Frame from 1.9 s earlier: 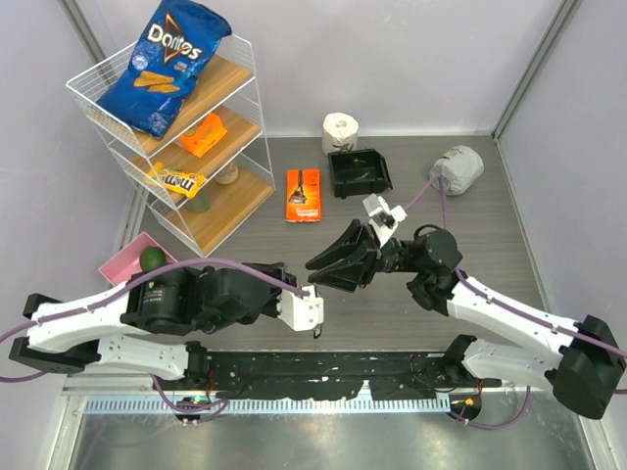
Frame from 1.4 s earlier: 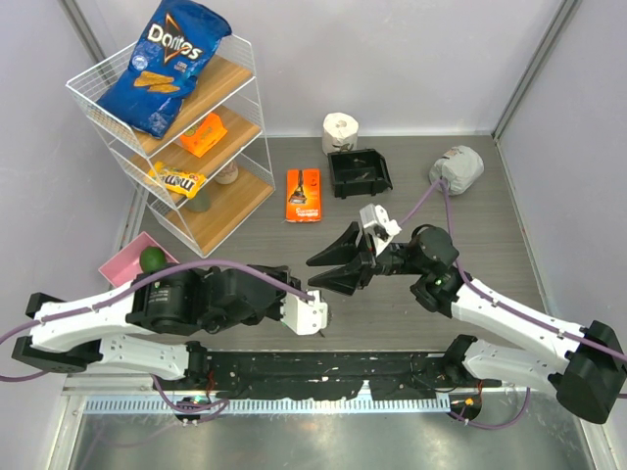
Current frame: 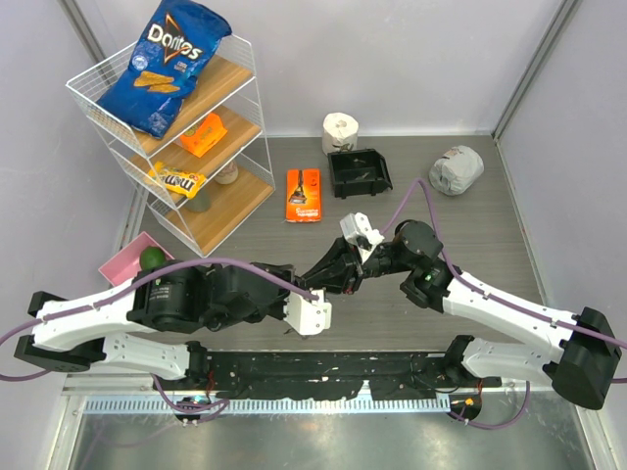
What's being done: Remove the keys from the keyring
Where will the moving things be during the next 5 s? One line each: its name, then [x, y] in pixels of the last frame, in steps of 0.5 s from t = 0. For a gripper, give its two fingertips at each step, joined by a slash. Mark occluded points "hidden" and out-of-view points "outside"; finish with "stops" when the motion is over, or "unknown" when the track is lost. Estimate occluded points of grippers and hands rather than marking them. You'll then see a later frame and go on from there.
large metal keyring with small rings: [299, 302] [303, 304] [308, 302] [314, 299] [315, 299] [314, 299] [314, 297] [314, 295] [313, 293] [307, 291] [299, 289]
robot's left gripper: [292, 271]/[292, 272] [292, 272]/[292, 273] [287, 270]/[287, 271] [290, 271]/[290, 272] [291, 268]/[291, 269] [290, 264]/[291, 265] [294, 261]/[294, 261] [294, 258]/[295, 259] [296, 256]/[296, 257] [297, 255]/[297, 255] [300, 253]/[300, 254]
robot's right gripper: [297, 285]/[296, 282] [297, 285]/[296, 284] [301, 282]/[301, 281] [308, 273]/[307, 272] [308, 275]/[308, 274] [306, 276]/[306, 275] [307, 275]/[307, 274] [307, 273]/[306, 272] stops

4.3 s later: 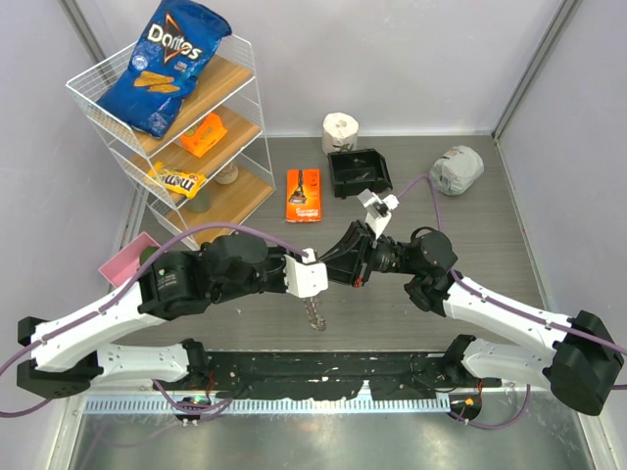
large metal keyring with small rings: [311, 292] [299, 289] [299, 289] [304, 285] [305, 284] [305, 280] [308, 279] [308, 271] [300, 251] [296, 260] [292, 273]
green-headed key: hidden [310, 290] [317, 293] [324, 296] [325, 295] [326, 286] [329, 287] [328, 282] [322, 258] [317, 272] [310, 279]
robot's left gripper: [296, 255]/[296, 256] [299, 253]/[299, 253] [303, 254]/[303, 255] [306, 252]/[306, 253] [308, 247]/[308, 248] [314, 239]/[314, 240] [320, 236]/[321, 236] [315, 245]/[315, 246] [301, 229]/[302, 230] [296, 238]/[296, 239] [270, 260]/[271, 261]
robot's right gripper: [306, 271]/[305, 270] [304, 269]/[304, 268] [306, 271]/[306, 270] [307, 270]/[306, 270] [308, 267]/[308, 267] [310, 261]/[309, 261] [310, 259]/[310, 259] [317, 272]/[316, 266] [320, 303]/[319, 293] [326, 286]/[328, 269] [317, 278]/[320, 262]

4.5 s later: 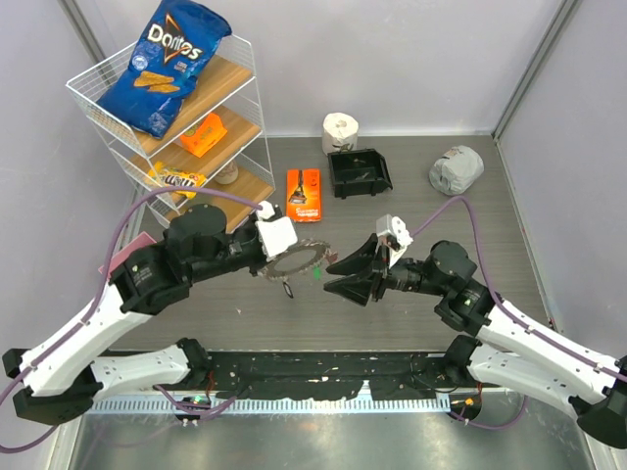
large metal keyring with small rings: [296, 260] [292, 275] [288, 289] [296, 313] [303, 314] [306, 314] [308, 315] [310, 319] [306, 325] [299, 328] [304, 325]
blue-headed key: hidden hidden hidden [291, 282] [293, 289] [293, 292] [296, 295] [298, 298] stops
green-headed key: [316, 273] [310, 279] [303, 286] [298, 308] [301, 302] [299, 311] [297, 312] [294, 318] [292, 324] [305, 324] [324, 319]
robot's left gripper: [294, 239]/[294, 240] [270, 262]/[270, 262] [277, 280]/[278, 281] [286, 295]/[286, 296] [289, 303]/[289, 304] [289, 305]/[289, 305] [293, 307]/[293, 308] [295, 311]/[295, 312] stops
robot's right gripper: [325, 285]/[327, 268] [316, 278]/[319, 262] [304, 289]/[306, 271] [298, 294]/[299, 276] [298, 283]/[298, 280] [306, 284]/[307, 274] [307, 296]/[307, 292] [300, 298]/[300, 296] [301, 304]/[300, 292] [302, 305]/[302, 301] [306, 301]/[306, 300]

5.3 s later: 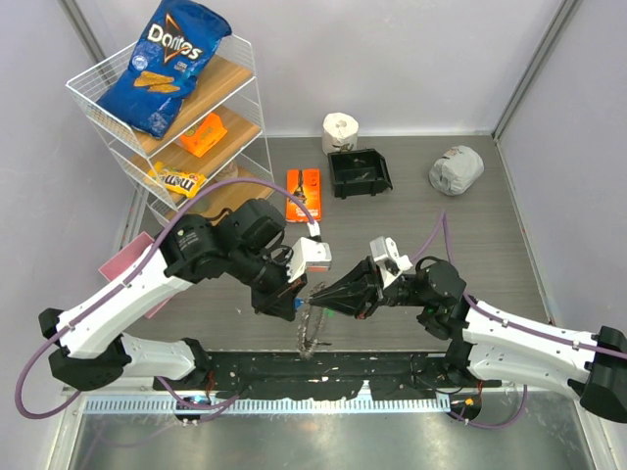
large metal keyring with small rings: [312, 320] [303, 329] [299, 325] [310, 320] [317, 321] [318, 326] [316, 331] [303, 333] [306, 333] [309, 325] [300, 317]
green-headed key: [329, 312] hidden [265, 329] [290, 327] hidden hidden [302, 326] hidden [280, 330] [291, 329] hidden
red-headed key: hidden hidden [260, 318] [274, 322] hidden hidden hidden hidden hidden [277, 324] [262, 322]
robot's right gripper: [310, 298]/[310, 297] [313, 299]/[312, 288] [304, 305]/[303, 295] [301, 306]/[301, 300] [308, 305]/[307, 304] [312, 307]/[310, 292] [303, 305]/[302, 293] [300, 308]/[299, 301] [301, 315]/[298, 300] [301, 314]/[297, 296] [303, 313]/[300, 295]

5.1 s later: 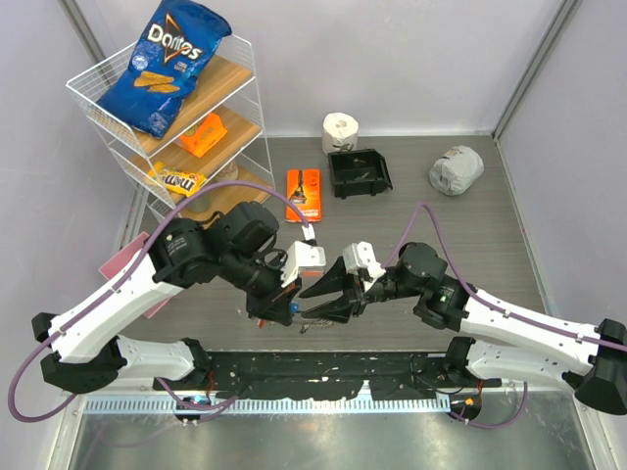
large metal keyring with small rings: [299, 316] [304, 324] [301, 330] [302, 327] [310, 314] [318, 306] [310, 307] [309, 309] [306, 318] [313, 304] [315, 297]
blue-headed key: [293, 307] [293, 308] [292, 308] [293, 305] [294, 300] [305, 300] [308, 309] [301, 303] [296, 304] [302, 292] [302, 289]
green-headed key: hidden [289, 344] [297, 327] [302, 317] hidden [298, 324] hidden [319, 304] [310, 321] hidden hidden
red-headed key: [261, 322] [271, 337] hidden hidden hidden [282, 314] hidden hidden hidden hidden [279, 294]
robot's left gripper: [291, 321]/[292, 322] [292, 322]/[292, 322] [290, 322]/[290, 323] [291, 319]/[291, 320] [295, 312]/[295, 313] [293, 294]/[295, 308] [296, 282]/[299, 298] [308, 292]/[308, 292] [304, 292]/[304, 292] [304, 282]/[304, 282] [303, 280]/[303, 280]
robot's right gripper: [303, 313]/[300, 295] [300, 312]/[297, 297] [300, 308]/[299, 307] [301, 304]/[301, 303] [308, 286]/[307, 285] [313, 279]/[313, 278] [312, 284]/[312, 283] [310, 286]/[310, 285] [316, 298]/[317, 274] [304, 314]/[314, 275] [311, 287]/[312, 285]

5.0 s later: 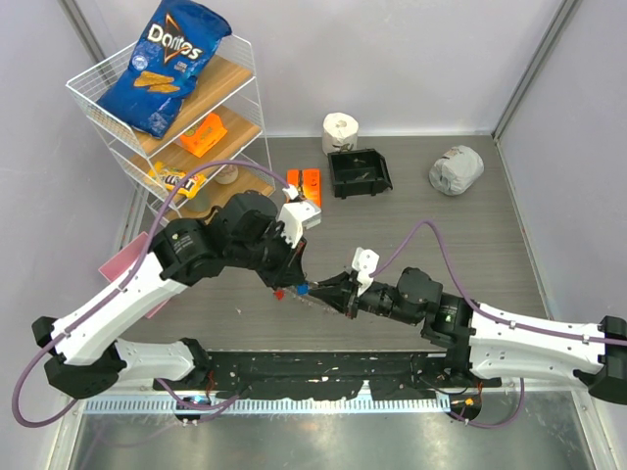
large metal keyring with small rings: [315, 297] [328, 289] [338, 292] [347, 301] [352, 282] [354, 280] [354, 284] [350, 284] [347, 285] [347, 288] [348, 292]
blue-headed key: [302, 289] [308, 299] [314, 303] [334, 306] hidden hidden hidden hidden [358, 274] hidden hidden
green-headed key: hidden hidden hidden [341, 336] hidden hidden [364, 303] hidden hidden hidden hidden
red-headed key: [279, 294] [291, 300] [299, 300] [322, 320] hidden hidden [356, 322] [354, 323] [352, 324] [346, 327] [337, 332]
robot's left gripper: [303, 280]/[303, 280] [308, 290]/[308, 290] [314, 296]/[314, 296] [330, 310]/[330, 310] [346, 277]/[346, 277] stops
robot's right gripper: [312, 287]/[312, 285] [320, 293]/[321, 289] [327, 293]/[328, 289] [335, 298]/[345, 267] [348, 265]/[364, 241] [364, 243]/[380, 225] [358, 266]/[362, 254] [352, 282]/[354, 268] [348, 291]/[351, 276] [352, 278]/[352, 276] [350, 290]/[354, 269]

